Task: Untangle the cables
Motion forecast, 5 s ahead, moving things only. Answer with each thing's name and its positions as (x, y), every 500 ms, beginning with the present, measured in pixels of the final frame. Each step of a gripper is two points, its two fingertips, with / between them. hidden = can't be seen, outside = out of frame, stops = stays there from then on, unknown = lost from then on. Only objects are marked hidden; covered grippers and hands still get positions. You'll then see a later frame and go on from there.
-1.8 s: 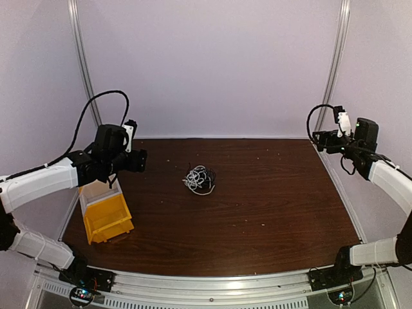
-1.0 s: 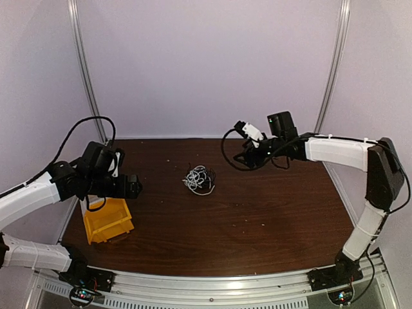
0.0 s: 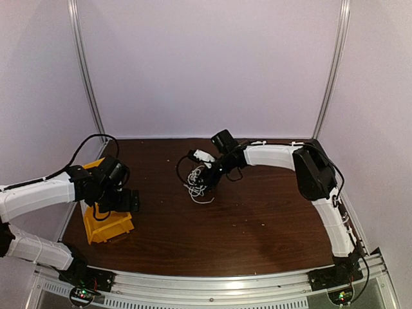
yellow and grey three-compartment bin: (102, 198) (103, 198) (110, 197) (140, 192) (166, 188) (170, 185) stops
white cable: (198, 187) (221, 196) (238, 203) (238, 203) (238, 203) (238, 203) (238, 203) (238, 203) (238, 203) (238, 203) (239, 199)
white cable: (195, 181) (210, 199) (220, 210) (222, 210) stops
white cable: (198, 184) (219, 200) (234, 211) stops
black cable bundle: (205, 181) (220, 193) (229, 201) stops
robot's left gripper: (115, 207)/(139, 205) (119, 209)/(143, 209) (133, 213)/(156, 213) (183, 187)/(205, 187) (209, 175)/(228, 177) (211, 156)/(231, 157) (188, 181)/(209, 188) (182, 194)/(201, 196) (180, 192)/(200, 194) (189, 187)/(210, 190) (190, 186)/(211, 191)
robot's right gripper: (198, 183)/(202, 177) (237, 205)/(239, 201) (277, 192)/(283, 180) (282, 194)/(289, 182) (287, 188)/(294, 177) (283, 191)/(290, 181) (251, 187)/(254, 179) (236, 189)/(240, 184) (240, 186)/(245, 179) (244, 188)/(246, 184) (242, 188)/(242, 188)

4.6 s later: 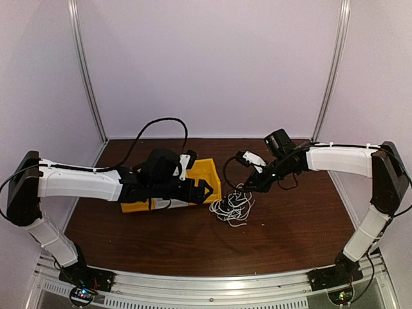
white cable: (238, 203) (239, 198) (240, 193) (241, 189) (250, 170) (271, 131) (275, 103) (278, 87) (287, 99) (261, 143) (252, 146)
white cable: (223, 209) (224, 208) (225, 208) (225, 208) (227, 212) (230, 216) (230, 217) (225, 226) (221, 235) (219, 236) (218, 232)
white cable: (234, 211) (234, 210) (234, 209) (234, 210) (234, 216) (237, 221) (237, 224) (231, 233) (226, 246) (230, 245) (230, 245)
black cable bundle: (229, 201) (230, 201) (230, 200) (232, 200) (236, 203) (238, 208) (238, 212) (233, 222) (232, 232) (239, 231) (238, 232)
robot's left gripper: (191, 187)/(212, 191) (190, 186)/(211, 192) (209, 185)/(225, 198) (235, 174)/(251, 189) (248, 188)/(254, 195) (244, 199)/(251, 206) (243, 203)/(251, 210) (233, 214)/(240, 221) (231, 223)/(244, 237) (230, 196)/(247, 210) (225, 150)/(237, 159)
robot's right gripper: (244, 189)/(246, 185) (242, 186)/(242, 186) (247, 167)/(247, 167) (252, 163)/(252, 163) (262, 125)/(262, 125) (292, 53)/(292, 53) (299, 27)/(299, 27) outside (298, 45)/(298, 45) (277, 85)/(277, 85) (268, 91)/(268, 91)

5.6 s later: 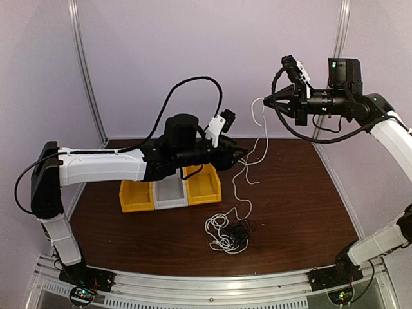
white cable: (250, 156) (249, 159) (249, 164) (248, 163) (222, 130) (195, 135) (167, 148) (140, 160) (137, 154) (131, 156) (135, 171)
robot's left gripper: (236, 144)/(246, 152) (241, 155)/(248, 163) (244, 155)/(250, 161) (248, 162)/(248, 162) (227, 102)/(227, 102) (179, 77)/(179, 77) (142, 124)/(142, 124) (124, 128)/(124, 128) (122, 108)/(122, 108) (120, 122)/(120, 122) (124, 138)/(124, 138)
robot's right gripper: (265, 102)/(265, 102) (264, 105)/(264, 105) (263, 110)/(263, 110) (265, 111)/(266, 111) (279, 164)/(283, 155) (280, 175)/(286, 165) stops

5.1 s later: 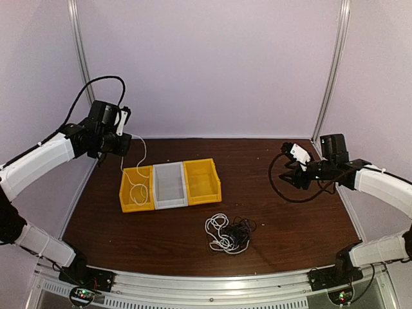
white cable: (136, 175) (133, 182) (137, 187) (138, 193) stops
robot's left gripper: (125, 143)/(125, 143) (118, 158)/(118, 158) (131, 166)/(131, 166) (139, 184)/(139, 184) (127, 170)/(138, 170) (135, 180)/(144, 181) (192, 195)/(199, 200) (204, 214)/(211, 218) (207, 219)/(208, 220) (208, 216)/(208, 216) (204, 210)/(204, 210)
robot's right gripper: (280, 176)/(286, 166) (280, 177)/(285, 166) (276, 179)/(281, 169) (269, 187)/(273, 176) (269, 187)/(274, 175) (270, 186)/(274, 174) (264, 193)/(267, 183) (257, 208)/(257, 197) (255, 213)/(255, 201) (249, 212)/(248, 201) (230, 225)/(228, 216)

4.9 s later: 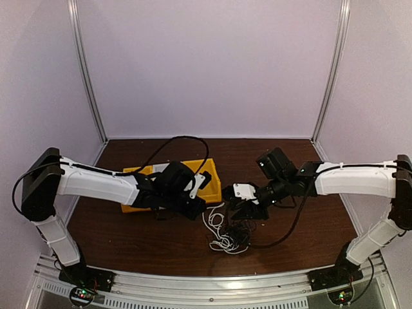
white cable: (216, 225) (209, 215) (201, 201) (181, 191) (157, 182) (146, 172) (156, 151) (156, 125) (136, 125) (129, 142) (135, 161)
white cable: (230, 245) (232, 241) (235, 237) (242, 235) (251, 232) (256, 231) stops
black cable bundle: (238, 232) (240, 233) (245, 230) (251, 227) (258, 224) (263, 223) stops
robot's left gripper: (205, 209)/(205, 209) (202, 206)/(202, 206) (188, 187)/(188, 187) (107, 106)/(107, 106) (126, 127)/(126, 127) (128, 109)/(128, 109) (150, 95)/(150, 95) (138, 51)/(138, 51) (114, 51)/(114, 51) (112, 77)/(112, 77) (119, 125)/(119, 125)
robot's right gripper: (232, 219)/(230, 211) (225, 250)/(220, 238) (228, 239)/(227, 231) (249, 232)/(248, 226) (251, 233)/(249, 219) (257, 204)/(258, 189) (254, 191)/(256, 179) (255, 202)/(257, 190) stops

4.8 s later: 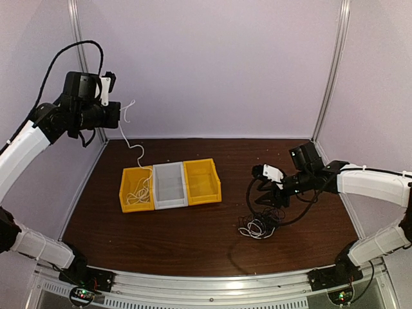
white cable: (136, 158) (133, 167) (138, 180) (141, 185) (140, 189) stops
robot's left gripper: (118, 113)/(118, 113) (113, 134)/(113, 134) (129, 163)/(129, 163) (135, 177)/(135, 177) (135, 191)/(135, 191) (130, 182)/(141, 182) (131, 150)/(144, 151) (201, 181)/(210, 188) (228, 218)/(238, 222) (230, 212)/(240, 216) (252, 191)/(260, 201)
robot's right gripper: (256, 202)/(258, 190) (256, 202)/(258, 190) (256, 204)/(258, 192) (257, 206)/(258, 194) (257, 206)/(258, 194) (257, 206)/(259, 194) (259, 202)/(260, 191) (276, 198)/(278, 187) (274, 216)/(275, 204) (270, 209)/(270, 209) (257, 181)/(257, 181)

